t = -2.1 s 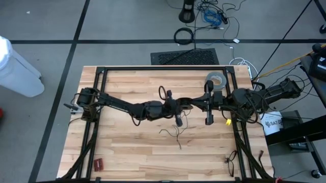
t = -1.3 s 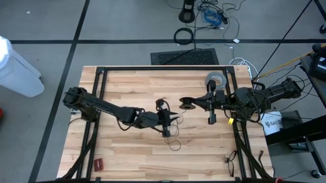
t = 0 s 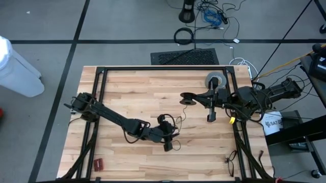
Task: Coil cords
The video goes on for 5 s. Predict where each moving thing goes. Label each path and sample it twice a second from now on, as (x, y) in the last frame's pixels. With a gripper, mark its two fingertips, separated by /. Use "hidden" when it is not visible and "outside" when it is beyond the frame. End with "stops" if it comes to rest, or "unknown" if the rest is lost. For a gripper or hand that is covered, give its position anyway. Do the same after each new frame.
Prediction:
black wire spool: (188, 99) (191, 100) (195, 100) (201, 98) (205, 96) (205, 97) (203, 98) (202, 99) stops
thin dark cord: (178, 128) (170, 123) (163, 121) (158, 121) (154, 122) (156, 122) (162, 125) stops
robot's left gripper: (177, 129)/(179, 134) (171, 126)/(171, 126) (149, 119)/(149, 119) (138, 125)/(138, 125) (127, 130)/(127, 130) (127, 131)/(128, 133) (134, 133)/(135, 138) (160, 108)/(163, 113) (183, 117)/(184, 123) (191, 116)/(193, 122) (192, 129)/(193, 135)
robot's right gripper: (192, 97)/(192, 97) (192, 96)/(192, 96) (200, 98)/(200, 98) (206, 95)/(206, 95) (208, 94)/(208, 94) (208, 94)/(208, 94) (206, 95)/(206, 95) (205, 96)/(205, 96) stops

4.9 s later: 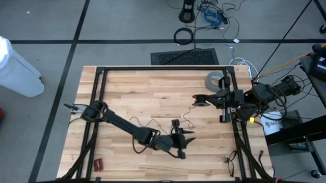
robot's left gripper: (194, 131)/(195, 137) (174, 118)/(176, 123) (180, 113)/(181, 118) (184, 111)/(186, 120) (185, 110)/(186, 120) (188, 110)/(190, 120) (189, 112)/(190, 120) (188, 111)/(188, 112) (182, 118)/(182, 118) (177, 117)/(178, 123) (181, 118)/(182, 124)

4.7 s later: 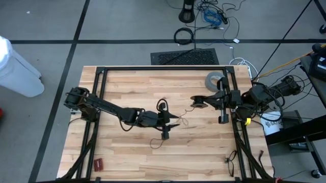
black wire spool: (199, 102) (199, 102) (199, 102) (199, 102) (199, 102) (199, 102) (199, 103) (197, 104) (190, 107) (183, 109) (177, 111)
thin dark cord: (167, 127) (167, 127) (167, 128) (167, 127) (167, 128) (167, 128) (164, 125) (161, 120) (155, 118) (152, 115) (150, 110)
robot's left gripper: (178, 117)/(179, 124) (180, 116)/(182, 122) (181, 117)/(182, 123) (182, 114)/(183, 121) (183, 116)/(183, 120) (183, 119)/(183, 119) (178, 116)/(178, 116) (155, 104)/(155, 104) (143, 100)/(143, 100) (145, 103)/(145, 103) (142, 94)/(142, 94)
robot's right gripper: (202, 99)/(202, 99) (202, 99)/(202, 99) (202, 99)/(202, 99) (202, 99)/(202, 99) (202, 99)/(202, 99) (202, 99)/(202, 99) (202, 100)/(202, 100) (201, 101)/(201, 101) (195, 106)/(195, 106) (187, 106)/(187, 106) (182, 108)/(182, 108)

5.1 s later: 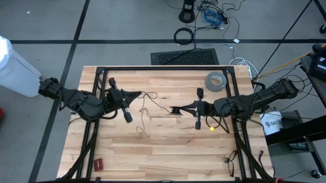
black wire spool: (176, 111) (170, 104) (168, 96) (168, 97) (168, 98) (172, 93) (176, 87) stops
thin dark cord: (149, 108) (157, 106) (161, 114) (172, 130) (172, 133) (169, 132) (166, 131) (170, 129) (173, 127) stops
robot's left gripper: (142, 92)/(142, 92) (149, 90)/(149, 90) (167, 108)/(167, 108) (184, 130)/(184, 130) (181, 138)/(181, 138) (178, 132)/(179, 139) (168, 135)/(169, 143) (156, 123)/(160, 130) (168, 107)/(172, 113) (174, 103)/(179, 109) (176, 107)/(176, 108)
robot's right gripper: (180, 108)/(180, 108) (175, 100)/(175, 100) (173, 94)/(173, 94) (173, 95)/(173, 95) (173, 97)/(173, 97) (176, 92)/(176, 92) (181, 86)/(181, 86) stops

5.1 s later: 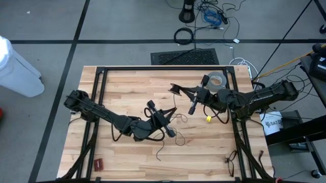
black wire spool: (175, 89) (175, 90) (174, 90) (174, 91) (175, 91) (176, 93) (178, 96) (181, 98) (184, 99) stops
robot's left gripper: (176, 108)/(176, 108) (182, 107)/(182, 107) (185, 103)/(185, 103) (185, 101)/(185, 101) (181, 99)/(182, 100) (178, 102)/(180, 107) (171, 108)/(173, 114) (175, 114)/(176, 120) (177, 111)/(178, 117) (181, 111)/(181, 117) (181, 111)/(182, 116)
robot's right gripper: (180, 88)/(180, 88) (180, 89)/(180, 89) (179, 88)/(179, 88) (178, 90)/(178, 90) (179, 90)/(179, 90) (181, 90)/(181, 90) (182, 95)/(182, 95) (183, 97)/(183, 97) (188, 97)/(188, 97) stops

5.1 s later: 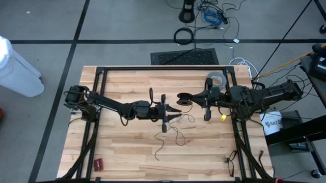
black wire spool: (184, 99) (184, 101) (183, 104) (182, 108) (181, 112) (178, 111) (174, 102) (171, 97) (169, 94) (169, 93) (172, 92)
thin dark cord: (176, 129) (174, 130) (172, 131) (170, 131) stops
robot's left gripper: (182, 112)/(182, 115) (180, 112)/(180, 112) (169, 111)/(169, 111) (163, 112)/(163, 112) (163, 111)/(163, 112) (163, 110)/(163, 110) (163, 102)/(163, 103) (164, 97)/(164, 97) (175, 100)/(175, 100) (175, 102)/(176, 105) (175, 113)/(176, 118)
robot's right gripper: (188, 97)/(188, 97) (187, 98)/(187, 98) (187, 100)/(187, 100) (187, 101)/(187, 101) (184, 109)/(184, 109) (181, 109)/(181, 109) (178, 100)/(178, 100) (175, 92)/(175, 92) (173, 91)/(173, 91) stops

